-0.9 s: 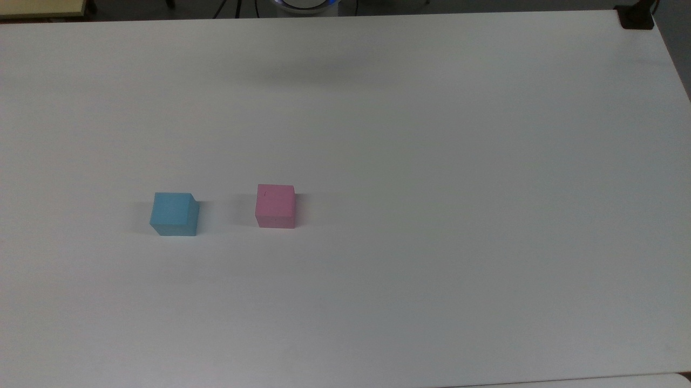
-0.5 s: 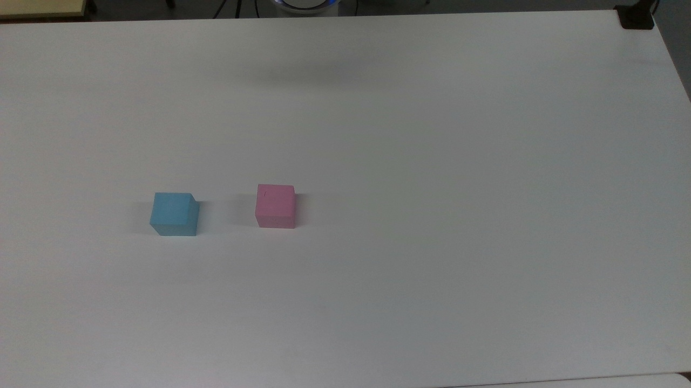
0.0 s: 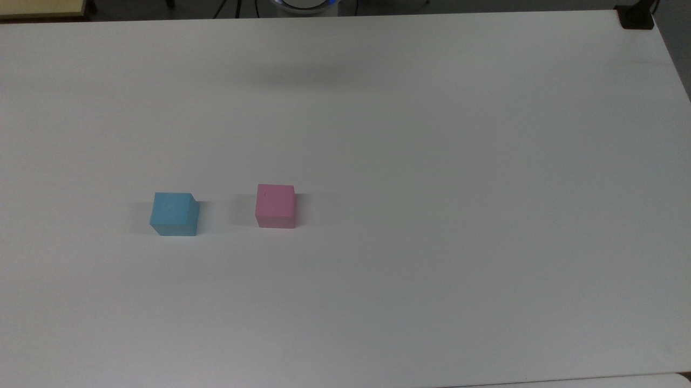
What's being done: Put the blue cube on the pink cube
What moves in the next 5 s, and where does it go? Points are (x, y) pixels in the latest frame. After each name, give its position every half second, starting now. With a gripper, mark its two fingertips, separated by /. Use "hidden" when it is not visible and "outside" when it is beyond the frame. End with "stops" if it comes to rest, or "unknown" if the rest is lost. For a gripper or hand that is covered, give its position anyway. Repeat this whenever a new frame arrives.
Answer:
blue cube: (175, 214) (175, 214) (175, 214) (175, 214) (175, 214) (175, 214) (175, 214) (175, 214) (173, 216) (209, 173) (243, 165)
gripper: outside outside outside (125, 58)/(187, 54) (123, 136)/(179, 133) (137, 184)/(190, 186) (155, 197)/(205, 200) (145, 198)/(195, 204) (155, 209)/(188, 215) (185, 172)/(219, 176) (227, 153)/(260, 158)

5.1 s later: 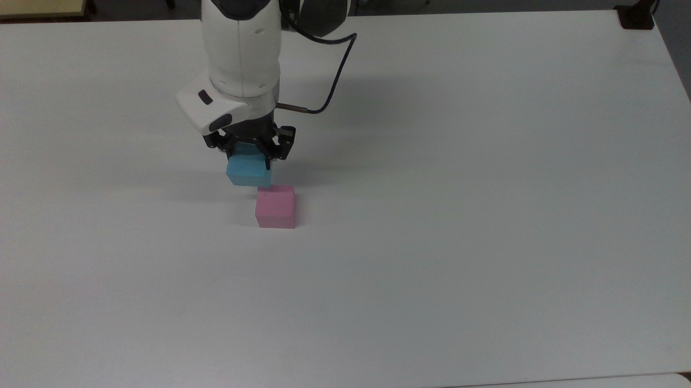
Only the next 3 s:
blue cube: (249, 164) (257, 180) (262, 184) stops
gripper: (230, 156)/(263, 162) (239, 173)/(272, 180) (236, 175)/(286, 185) (230, 172)/(282, 183) (217, 108)/(271, 125) (219, 3)/(278, 18) (197, 2)/(258, 13)

